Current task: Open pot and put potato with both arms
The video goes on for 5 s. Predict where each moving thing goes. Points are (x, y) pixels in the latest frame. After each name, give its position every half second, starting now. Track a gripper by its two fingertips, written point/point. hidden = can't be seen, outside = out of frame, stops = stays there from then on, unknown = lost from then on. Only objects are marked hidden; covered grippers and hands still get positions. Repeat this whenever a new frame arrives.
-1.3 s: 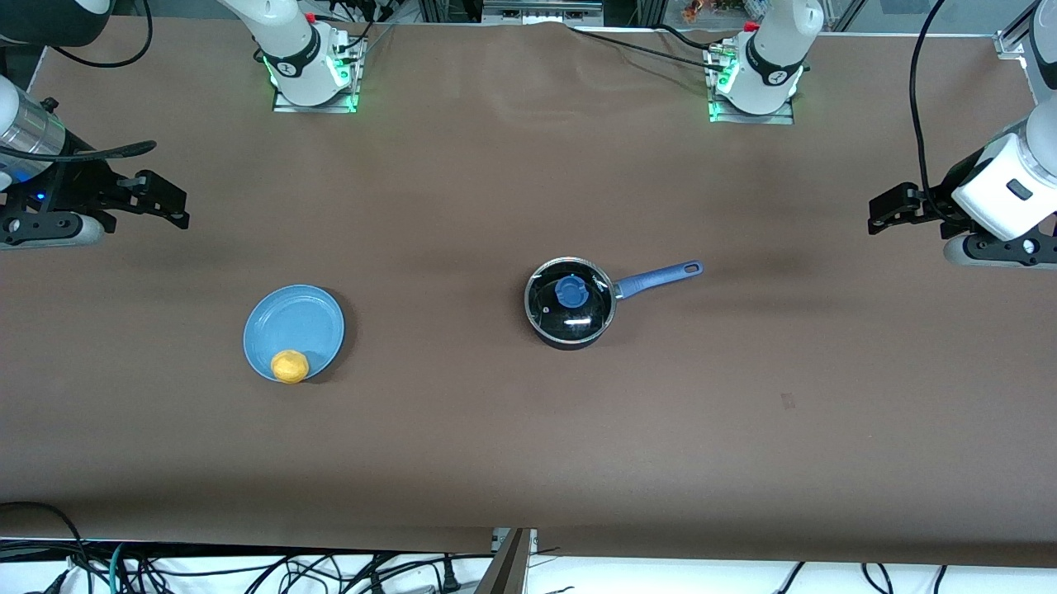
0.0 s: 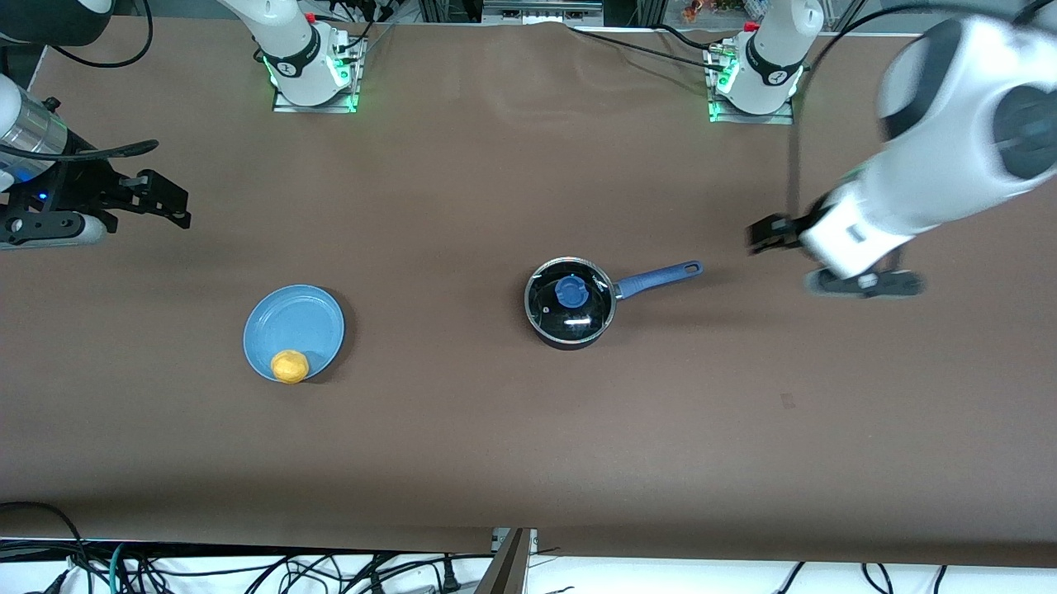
yellow potato: (289, 366) (289, 366) (289, 366) (289, 366) (289, 366) (289, 366) (289, 366) (289, 366) (298, 357) (308, 348) (352, 331)
glass lid with blue knob: (570, 300) (570, 300) (570, 300) (570, 300) (570, 300) (570, 300) (570, 300) (570, 300) (569, 303) (567, 305) (593, 322)
robot's left gripper: (756, 247)/(815, 250) (634, 292)/(685, 292) (579, 301)/(627, 297) (559, 304)/(606, 301) (553, 301)/(601, 300) (555, 301)/(597, 300) (555, 300)/(595, 300) (558, 301)/(589, 301) (558, 302)/(588, 301) (550, 303)/(580, 302) (573, 320)/(605, 320)
robot's right gripper: (118, 227)/(184, 223) (121, 226)/(187, 222) (120, 224)/(185, 221) (124, 224)/(190, 220) (152, 246)/(213, 242) (215, 310)/(266, 305) (256, 353)/(302, 342) (262, 365)/(306, 352) (275, 368)/(303, 359) (278, 351)/(307, 343) (339, 327)/(368, 328)

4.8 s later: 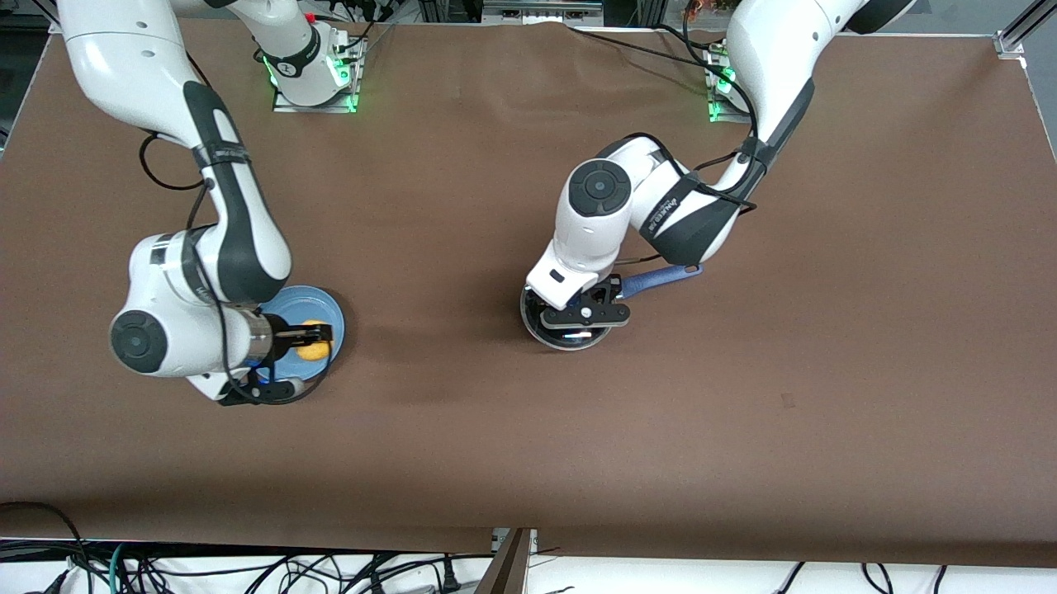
yellow potato: (314, 342) (412, 319) (493, 316) (548, 314) (560, 316) (572, 318) (582, 320) stops
glass lid with blue knob: (566, 307) (660, 340) (792, 347) (852, 337) (852, 333) stops
robot's left gripper: (555, 307)/(586, 306) (647, 343)/(680, 348) (797, 345)/(830, 360) (857, 334)/(885, 350) (858, 324)/(884, 339) (844, 317)/(882, 339) (853, 301)/(902, 320) (866, 239)/(926, 250) (867, 224)/(929, 230) (871, 227)/(939, 233) (880, 231)/(946, 236)
robot's right gripper: (299, 338)/(328, 334) (396, 310)/(423, 319) (490, 306)/(511, 324) (536, 305)/(551, 328) (532, 299)/(554, 335) (520, 309)/(543, 344) (383, 323)/(421, 352) (238, 310)/(285, 323) (163, 253)/(219, 258) (129, 217)/(189, 220) (118, 218)/(180, 221)

